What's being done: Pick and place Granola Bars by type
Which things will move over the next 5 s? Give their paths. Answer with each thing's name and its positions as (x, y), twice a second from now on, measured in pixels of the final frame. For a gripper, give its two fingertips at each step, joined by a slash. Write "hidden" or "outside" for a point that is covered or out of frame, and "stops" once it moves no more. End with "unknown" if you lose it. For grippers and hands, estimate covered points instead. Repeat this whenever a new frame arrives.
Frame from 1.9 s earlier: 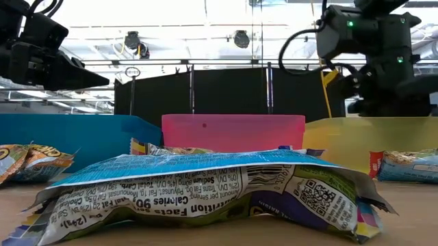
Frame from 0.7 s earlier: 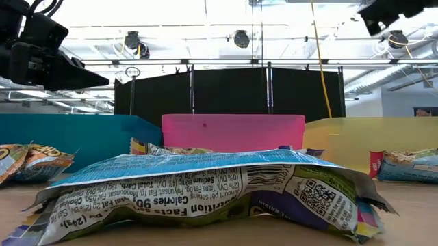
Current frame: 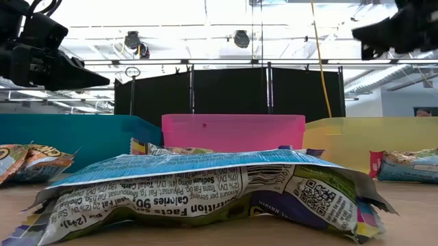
robot's left gripper: (110, 83)/(108, 83) (110, 83)/(109, 83) (108, 62)/(106, 62) (110, 39)/(110, 39) (14, 96)/outside outside outside outside outside outside outside
robot's right gripper: (357, 34)/(357, 34) (346, 49)/(346, 49) (343, 50)/(343, 50) (343, 51)/(343, 51) (343, 54)/(343, 54) (343, 54)/(343, 54) (343, 56)/(343, 56) (343, 57)/(343, 57) (343, 65)/(343, 65) stops

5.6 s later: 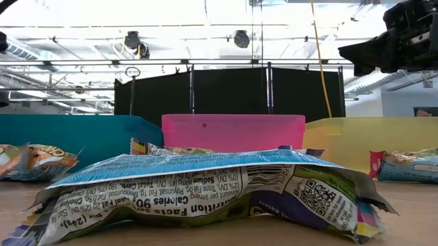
robot's left gripper: outside outside (96, 96)/(92, 97) (79, 148)/(72, 150) (118, 66)/(103, 63) outside (109, 31)/(109, 31) (105, 57)/(105, 57) (109, 59)/(107, 58) stops
robot's right gripper: (344, 67)/(344, 67) (344, 68)/(344, 68) (344, 68)/(344, 68) (344, 68)/(344, 68) (344, 69)/(344, 69) (344, 69)/(344, 69) (344, 68)/(344, 68) (344, 69)/(344, 69) (343, 64)/(343, 64) (325, 54)/(325, 54) (302, 29)/(302, 29)

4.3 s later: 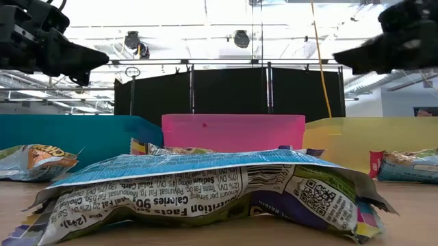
robot's right gripper: (338, 56)/(338, 56) (307, 35)/(307, 35) (304, 21)/(304, 21) (387, 46)/(387, 46) outside/(434, 75) outside/(389, 127) outside/(401, 181) outside/(430, 120) outside outside outside

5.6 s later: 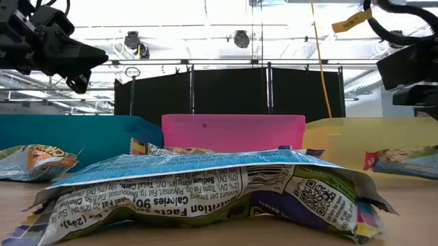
blue granola bar with red ends: (416, 163) (375, 17) (340, 102) hidden hidden hidden hidden hidden hidden hidden hidden
robot's left gripper: (108, 58)/(106, 54) (109, 58)/(106, 54) (109, 57)/(106, 54) (109, 54)/(106, 50) (109, 54)/(106, 50) (109, 57)/(106, 54) (113, 82)/(110, 80) (116, 69)/(114, 67) (114, 69)/(112, 66) (114, 47)/(110, 43) (48, 82)/(18, 71)
robot's right gripper: outside (412, 35)/(400, 42) (358, 117)/(355, 117) (371, 151)/(364, 149) (346, 68)/(334, 74) (354, 22)/(353, 22) (353, 36)/(353, 36) (353, 48)/(353, 48) (362, 34)/(362, 34) (352, 41)/(352, 41) (352, 42)/(352, 42)

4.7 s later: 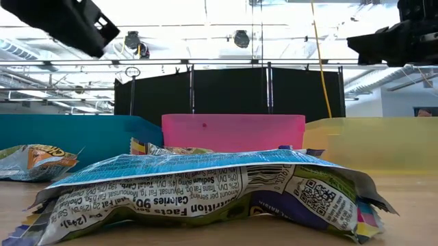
orange and white granola bar: (33, 163) (33, 163) (32, 163) (35, 154) (62, 108) (89, 62) (103, 80) hidden hidden hidden hidden
robot's left gripper: (105, 52)/(99, 48) (57, 106)/outside (71, 164)/outside (43, 181)/outside (37, 136)/(32, 136) (107, 41)/(106, 41) (116, 92)/(115, 92) (97, 141)/(94, 142) (116, 101)/(108, 102) (111, 36)/(110, 36) (105, 64)/(105, 64)

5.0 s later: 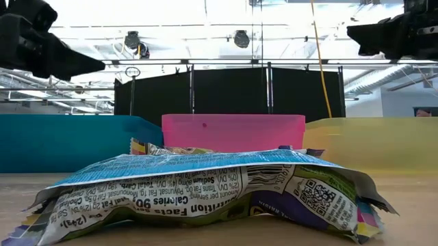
granola bar with purple ends: (219, 161) (219, 161) (219, 161) (219, 161) (219, 161) (219, 161) (218, 160) (209, 115) (218, 84) hidden hidden
robot's left gripper: (105, 64)/(105, 64) (106, 58)/(105, 57) (106, 57)/(105, 56) stops
robot's right gripper: (351, 38)/(351, 38) (312, 11)/(312, 11) (265, 39)/(257, 41) (266, 67)/(243, 76) (245, 144)/(235, 138) (253, 166)/(243, 156) (252, 186)/(243, 174) (243, 160)/(239, 156) (233, 47)/(232, 49) (234, 133)/(234, 132) (240, 163)/(239, 161)

